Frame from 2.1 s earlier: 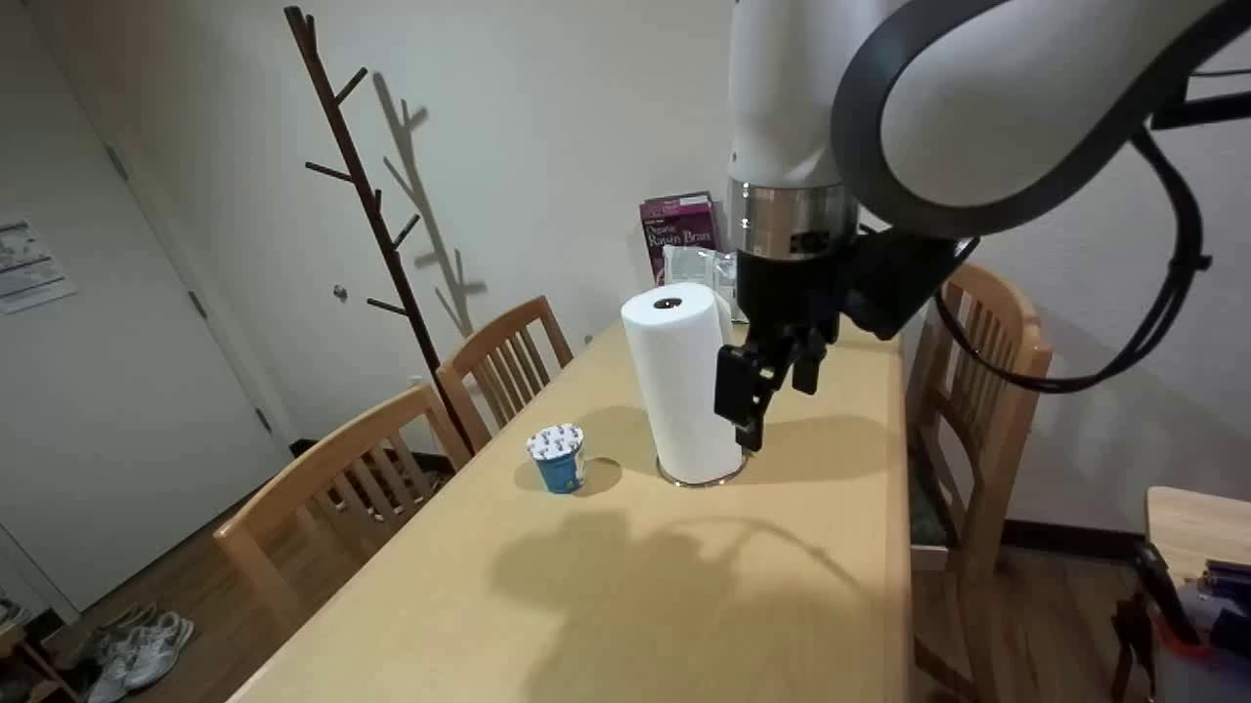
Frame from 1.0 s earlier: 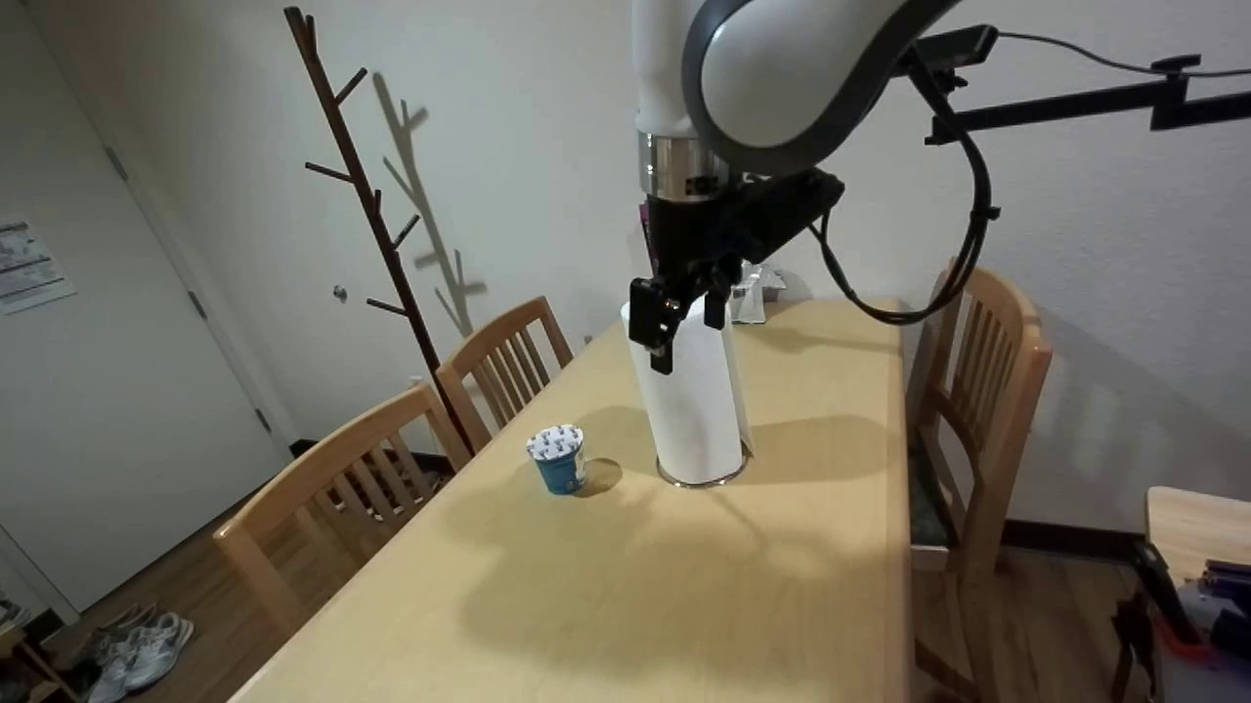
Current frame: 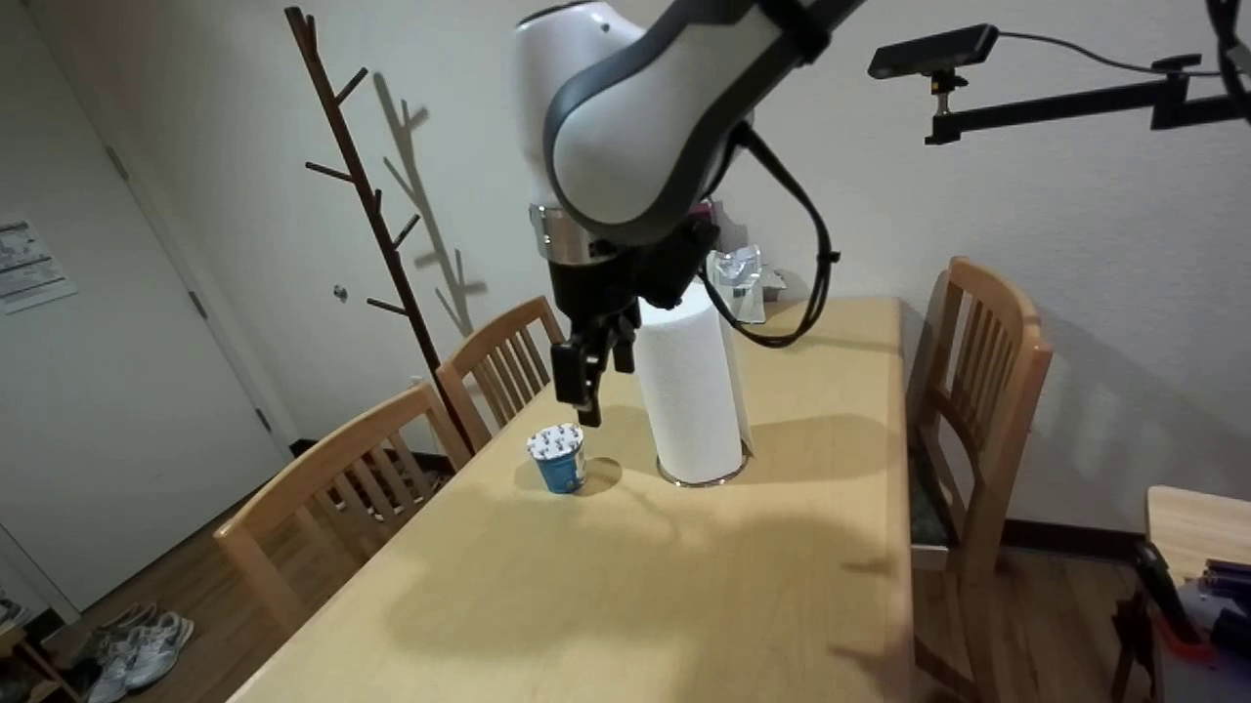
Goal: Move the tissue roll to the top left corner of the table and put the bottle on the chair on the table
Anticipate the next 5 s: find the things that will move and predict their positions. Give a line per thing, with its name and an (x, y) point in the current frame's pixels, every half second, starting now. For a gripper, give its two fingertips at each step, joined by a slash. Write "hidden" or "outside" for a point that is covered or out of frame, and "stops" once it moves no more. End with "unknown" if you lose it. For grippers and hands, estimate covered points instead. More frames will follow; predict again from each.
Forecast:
black robot gripper: (590, 424)/(625, 371) (623, 377)/(656, 320) (655, 330)/(686, 269) (661, 335)/(696, 278) (668, 340)/(706, 287) (670, 302)/(710, 260) (669, 235)/(711, 207) (716, 219)/(756, 209) (731, 249)/(763, 241) (716, 289)/(736, 272) (714, 307)/(727, 283)

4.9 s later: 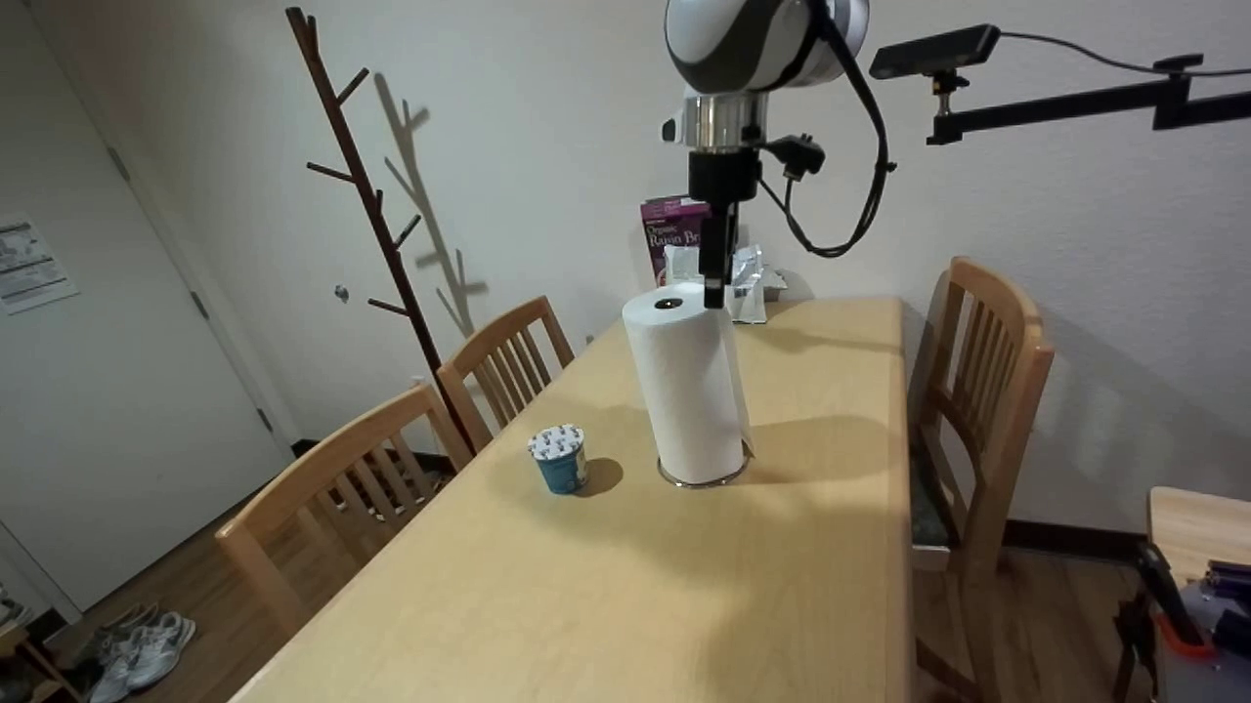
black robot gripper: (713, 307)/(725, 283) (712, 311)/(722, 285) (701, 319)/(700, 291) (693, 325)/(684, 296) (690, 329)/(677, 299) (687, 333)/(671, 302) (690, 334)/(672, 303) (695, 333)/(679, 302) (695, 331)/(680, 302) (691, 333)/(677, 305) (696, 346)/(680, 307)

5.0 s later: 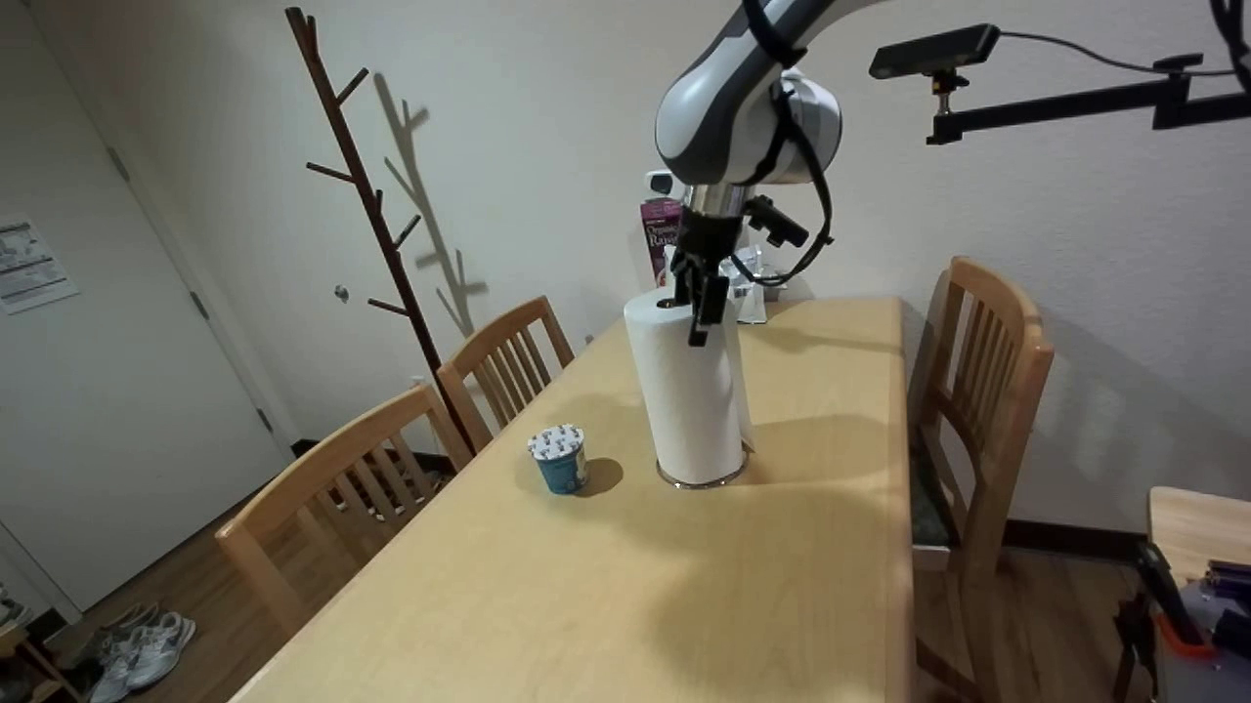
white paper towel roll: (686, 387) (682, 385) (676, 383) (676, 383) (676, 383) (676, 383) (678, 385) (675, 396) (667, 413) (613, 465) (538, 522)
black robot gripper: (696, 346)/(680, 307) (692, 343)/(674, 306) (686, 336)/(667, 303) (683, 335)/(663, 304) (680, 334)/(659, 305) (678, 336)/(657, 306) (682, 344)/(667, 311) (677, 351)/(663, 320) (665, 365)/(652, 333) (611, 415)/(592, 378) (538, 473)/(512, 432)

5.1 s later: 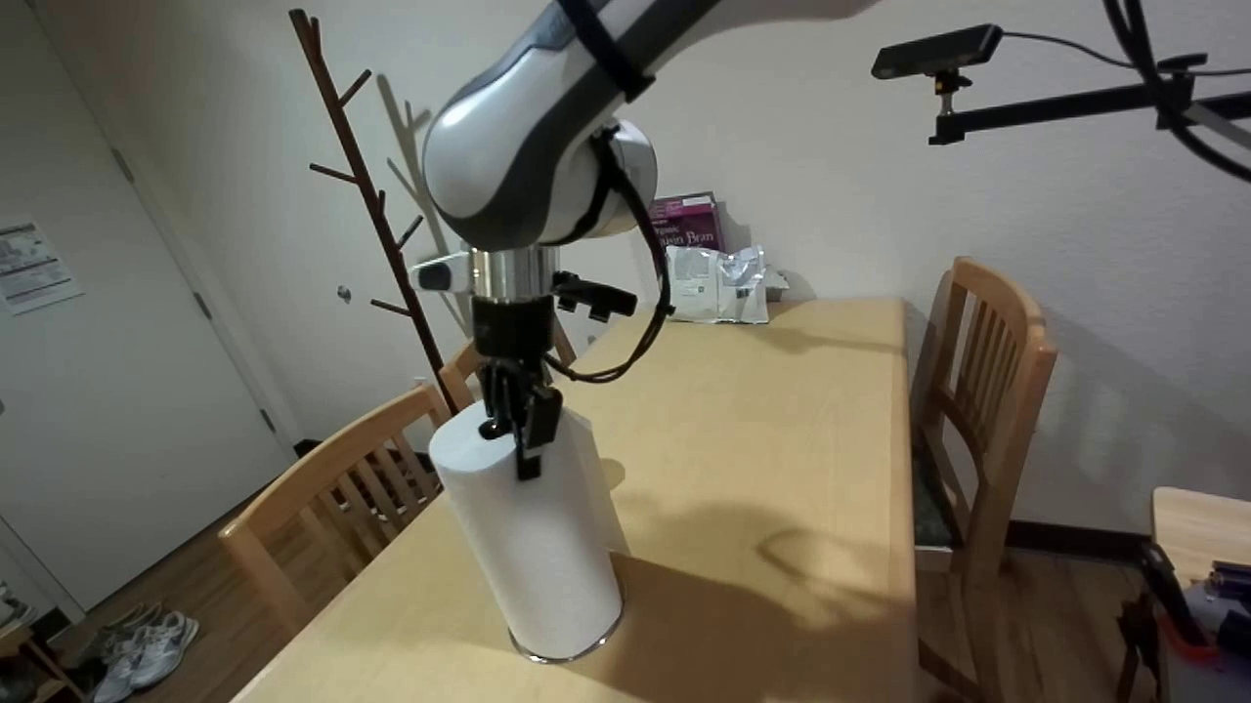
white paper towel roll: (530, 527) (483, 547) (440, 555) (411, 555) (404, 545) stops
black robot gripper: (530, 478)/(502, 437) (487, 494)/(454, 454) (443, 507)/(408, 467) (419, 512)/(376, 468) (430, 509)/(368, 454) (403, 495)/(342, 443) (336, 472)/(285, 426) (319, 509)/(270, 457) (307, 537)/(260, 480) (256, 545)/(215, 492) outside

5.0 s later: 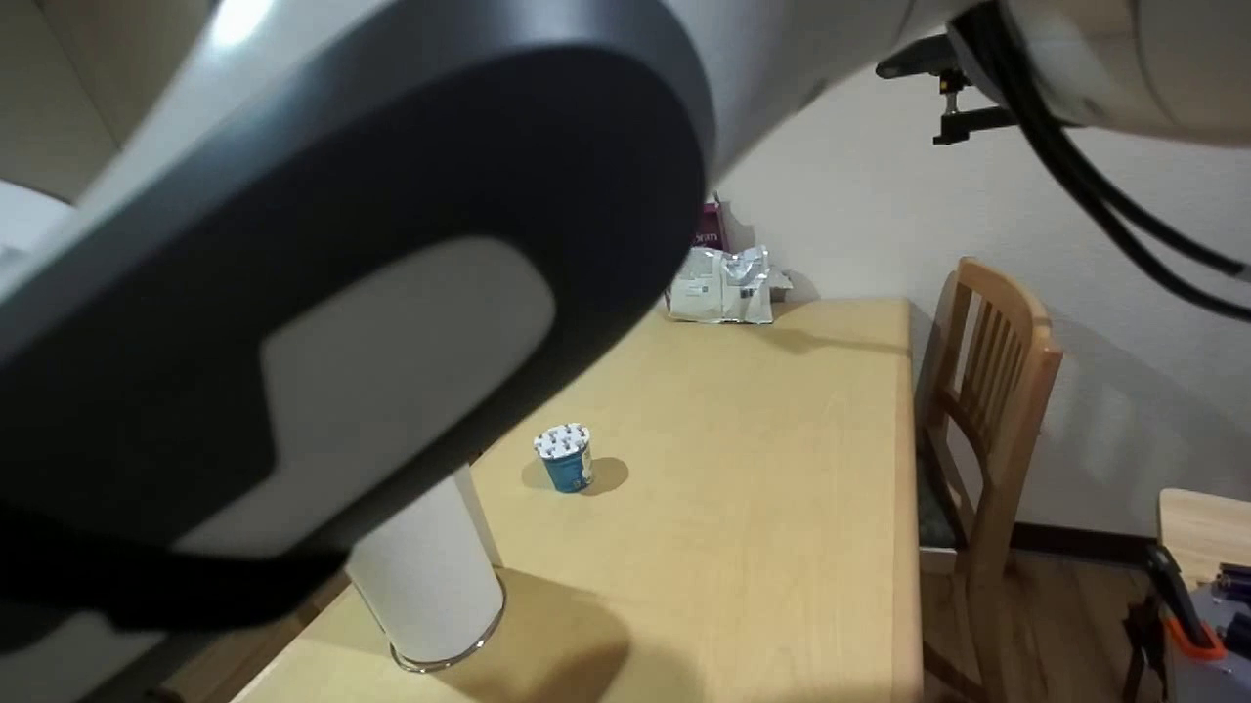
white paper towel roll: (399, 539) (399, 539) hidden hidden hidden (639, 619) stops

